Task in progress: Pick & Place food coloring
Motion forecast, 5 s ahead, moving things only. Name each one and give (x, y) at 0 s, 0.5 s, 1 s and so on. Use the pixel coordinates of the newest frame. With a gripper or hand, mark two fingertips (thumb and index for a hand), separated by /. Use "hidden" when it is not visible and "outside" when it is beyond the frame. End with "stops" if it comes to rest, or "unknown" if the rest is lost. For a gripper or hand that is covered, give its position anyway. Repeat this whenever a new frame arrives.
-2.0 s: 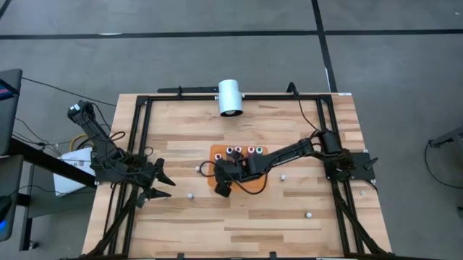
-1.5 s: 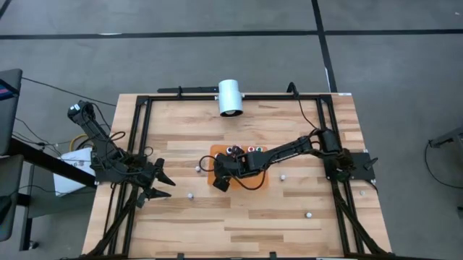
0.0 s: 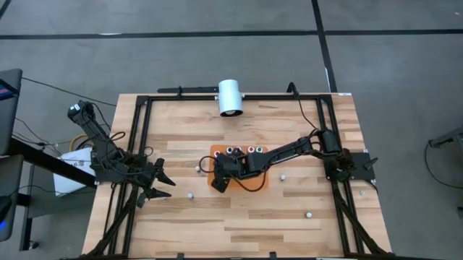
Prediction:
robot's right gripper: (218, 170)/(220, 167) (216, 170)/(218, 167) (216, 167)/(218, 164) (216, 163)/(218, 160) (216, 161)/(219, 158) (212, 159)/(214, 156) (216, 150)/(217, 146) (231, 142)/(232, 138) (243, 134)/(244, 129) (263, 134)/(265, 130) (278, 142)/(280, 137)

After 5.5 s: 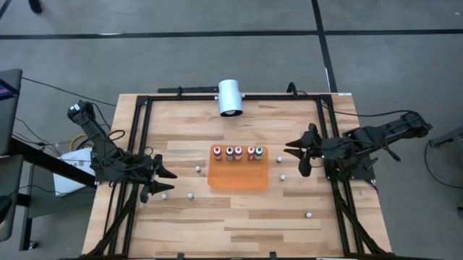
robot's left gripper: (177, 178)/(174, 187) (179, 175)/(177, 185) (182, 172)/(178, 182) (177, 167)/(172, 177) (177, 165)/(173, 175) (180, 168)/(176, 178) (182, 167)/(179, 175) (182, 161)/(181, 167) (179, 162)/(180, 168) (184, 167)/(188, 173) (192, 163)/(197, 169)
robot's right gripper: (284, 149)/(286, 145) (292, 154)/(292, 150) (301, 155)/(300, 151) (301, 158)/(300, 154) (297, 162)/(296, 158) stops

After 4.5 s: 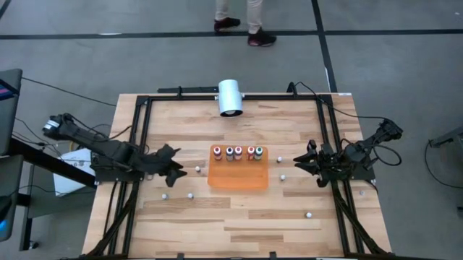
robot's left gripper: (184, 167)/(188, 173) (192, 163)/(197, 169) (194, 162)/(200, 167) (194, 161)/(200, 167) (194, 161)/(200, 167) (194, 160)/(200, 165) (193, 161)/(200, 165) (195, 166)/(201, 171) (196, 167)/(202, 172) (198, 169)/(201, 171) (200, 166)/(203, 168)

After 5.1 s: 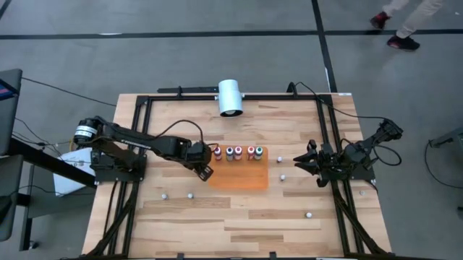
robot's left gripper: (203, 166)/(205, 168) (210, 174)/(211, 177) (213, 177)/(213, 180) (219, 173)/(220, 176) (218, 170)/(220, 173) (216, 173)/(218, 176) (216, 174)/(217, 177) (215, 172)/(218, 178) (215, 172)/(218, 179) (214, 169)/(218, 176) (200, 173)/(204, 181)

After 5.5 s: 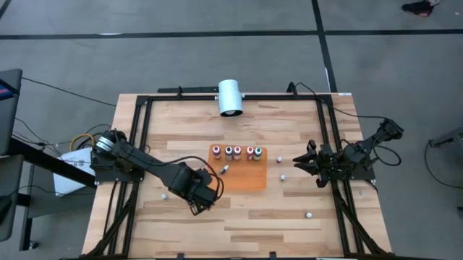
robot's left gripper: (190, 186)/(194, 194) (192, 176)/(196, 184) (191, 167)/(195, 174) (178, 164)/(183, 169) (174, 159)/(179, 163) stops
robot's right gripper: (294, 165)/(293, 161) (294, 164)/(293, 161) (295, 163)/(294, 159) (295, 155)/(294, 152) (276, 154)/(276, 150) (246, 172)/(245, 167) (239, 176)/(237, 172) (233, 173)/(231, 169) (231, 170)/(228, 166) stops

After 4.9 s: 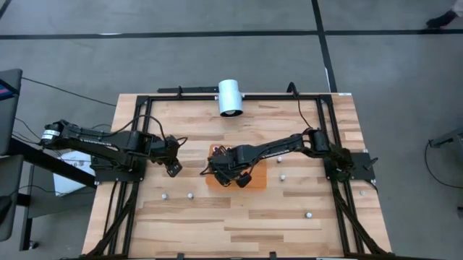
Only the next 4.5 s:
human hand: outside outside outside outside outside outside (417, 4)/(408, 8) (421, 31)/(409, 36) (436, 95)/(422, 99) (439, 140)/(427, 143)

